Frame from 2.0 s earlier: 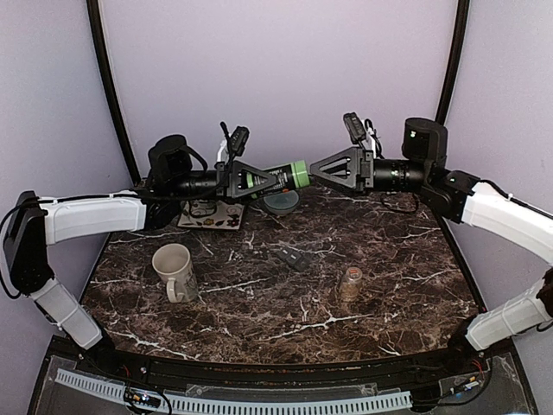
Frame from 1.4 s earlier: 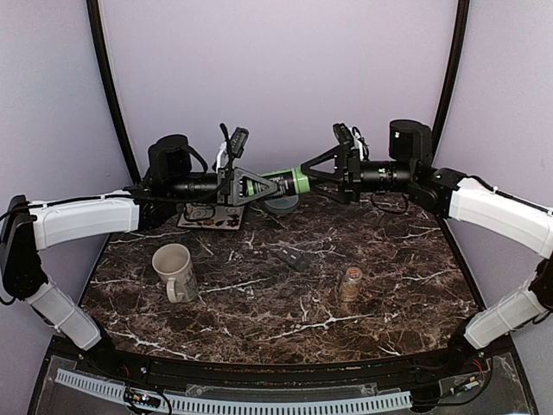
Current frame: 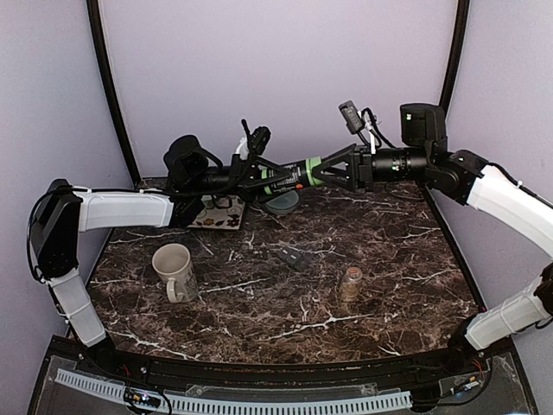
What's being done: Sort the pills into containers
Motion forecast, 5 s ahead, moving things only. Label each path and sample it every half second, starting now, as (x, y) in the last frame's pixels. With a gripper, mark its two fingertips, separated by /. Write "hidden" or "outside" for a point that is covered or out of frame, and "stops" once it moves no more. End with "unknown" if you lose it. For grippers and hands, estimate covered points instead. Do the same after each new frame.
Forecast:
robot's left gripper: (292, 184)/(287, 173) (290, 181)/(286, 171) (289, 182)/(285, 175) (281, 179)/(279, 174) (283, 176)/(282, 172) (285, 176)/(284, 171) (288, 179)/(287, 174) (288, 181)/(287, 176) (292, 178)/(287, 168) (295, 179)/(289, 167) (296, 181)/(290, 169)
robot's right gripper: (314, 173)/(319, 167) (316, 173)/(327, 165) (314, 141)/(333, 154) (313, 123)/(327, 142) (314, 154)/(324, 176) (308, 167)/(319, 188) (305, 165)/(312, 182) (306, 171)/(311, 181) (312, 173)/(315, 169) (318, 173)/(321, 165) (316, 176)/(321, 166)

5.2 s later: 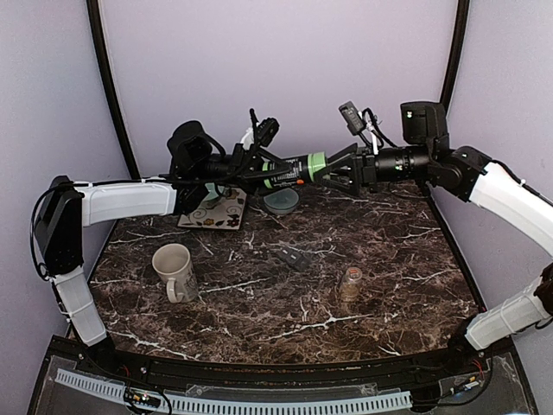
robot's right gripper: (316, 177)/(322, 166) (317, 177)/(323, 168) (319, 163)/(326, 170) (315, 157)/(321, 168) (314, 156)/(318, 160) (319, 158)/(322, 152) (321, 164)/(326, 153) (320, 163)/(328, 155) (318, 151)/(327, 161) (318, 153)/(327, 168) (319, 163)/(325, 171)

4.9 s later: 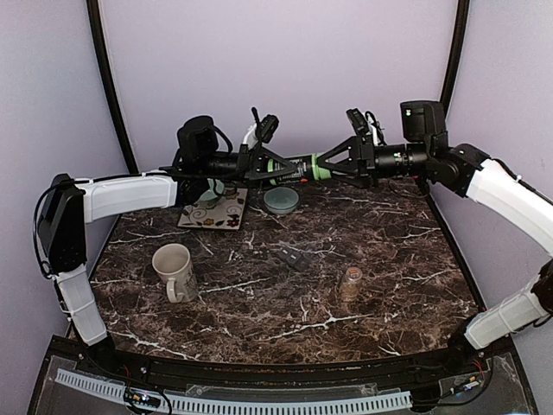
green pill bottle with black label: (299, 169) (298, 162) (297, 160) (295, 171) (294, 193) (293, 215) (291, 223) (290, 229) (289, 230) (288, 230) (289, 238)
green bottle cap: (324, 166) (330, 157) (335, 158) (342, 167) (353, 178) (363, 189) (365, 194) (365, 199) (365, 201) stops
robot's left gripper: (298, 177)/(294, 170) (298, 171)/(293, 162) (298, 163)/(290, 153) (295, 186)/(291, 178) (291, 211)/(291, 205) (292, 221)/(294, 216) (291, 231)/(296, 227) (287, 236)/(294, 232) (286, 234)/(295, 231) (284, 236)/(294, 232) (284, 244)/(294, 240)
robot's right gripper: (319, 162)/(326, 171) (321, 161)/(326, 162) (331, 169)/(337, 162) (340, 174)/(349, 169) (355, 187)/(367, 184) (359, 196)/(370, 194) (360, 196)/(371, 194) (360, 203)/(371, 202) (360, 204)/(371, 202) (360, 206)/(371, 204) (361, 209)/(372, 208)

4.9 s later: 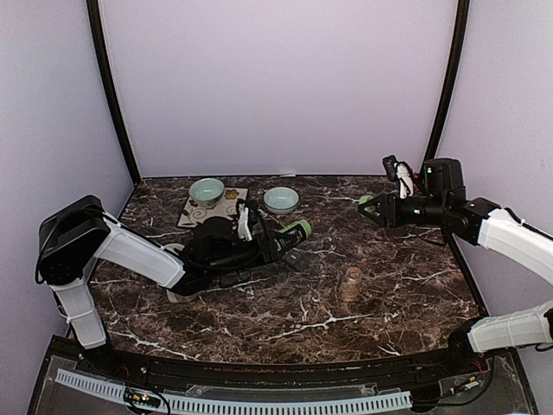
green pill bottle with black label: (289, 237) (289, 244) (288, 248) (288, 251) (288, 254) (288, 257) (289, 258) (289, 258) (288, 259) (288, 259) (292, 255)
robot's left gripper: (284, 242)/(294, 239) (283, 250)/(294, 246) (282, 254)/(294, 250) (281, 257)/(293, 253) (280, 262)/(292, 259) (281, 262)/(294, 258) (281, 263)/(294, 260) (281, 262)/(294, 259) (282, 263)/(296, 260) (280, 265)/(293, 262) (287, 262)/(297, 259)

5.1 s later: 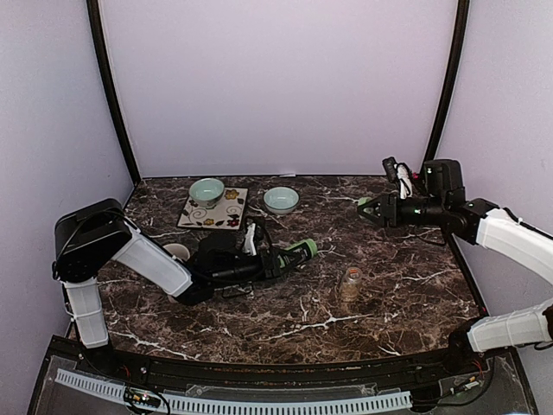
green pill bottle with black label: (294, 254) (301, 224) (310, 225) (314, 223) (313, 222) (311, 221) (310, 219) (309, 218) (310, 218) (310, 214) (310, 210)
green bottle cap: (365, 206) (362, 201) (355, 206) (347, 213) (342, 215) (338, 213) (335, 212) (334, 211) (333, 213) (333, 211) (336, 205)
robot's left gripper: (289, 259)/(298, 256) (300, 232)/(303, 226) (314, 235)/(313, 229) (313, 230)/(311, 223) (313, 229)/(310, 221) (312, 229)/(309, 221) (312, 228)/(308, 219) (311, 226)/(307, 217) (311, 228)/(308, 220) (310, 221)/(308, 216) (311, 219)/(307, 211)
robot's right gripper: (360, 209)/(369, 208) (359, 207)/(366, 205) (355, 209)/(359, 207) (345, 219)/(350, 217) (338, 218)/(343, 217) (334, 217)/(339, 216) (332, 216)/(336, 215) (331, 214)/(335, 213) (329, 216)/(334, 219) (329, 211)/(334, 217) (332, 206)/(336, 209)

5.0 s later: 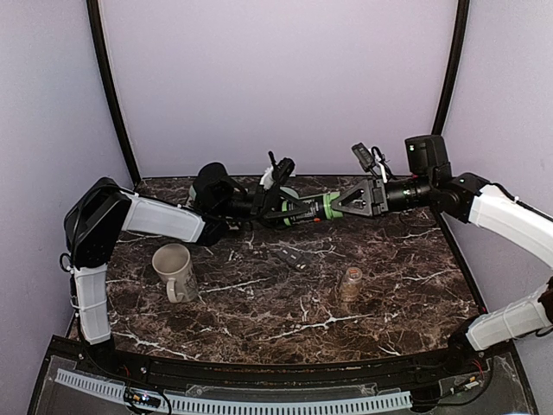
green pill bottle with black label: (310, 209) (313, 211) (317, 205) (320, 200) (319, 203) (315, 202) (311, 182) (308, 182) (306, 183) (306, 183) (305, 178)
green bottle cap: (336, 204) (339, 207) (342, 201) (346, 196) (346, 199) (340, 203) (337, 180) (333, 178) (331, 177) (331, 176) (331, 171)
robot's left gripper: (311, 219)/(307, 211) (315, 221)/(309, 212) (322, 211)/(316, 201) (324, 211)/(317, 200) (323, 214)/(317, 204) (318, 212)/(313, 206) (314, 186)/(311, 186) (304, 182)/(308, 189) (301, 184)/(307, 192) (302, 183)/(306, 187) (300, 178)/(303, 179)
robot's right gripper: (332, 206)/(336, 209) (337, 212)/(340, 209) (343, 203)/(346, 197) (341, 206)/(346, 196) (339, 210)/(345, 201) (331, 211)/(338, 209) (328, 180)/(333, 188) (324, 175)/(326, 188) stops

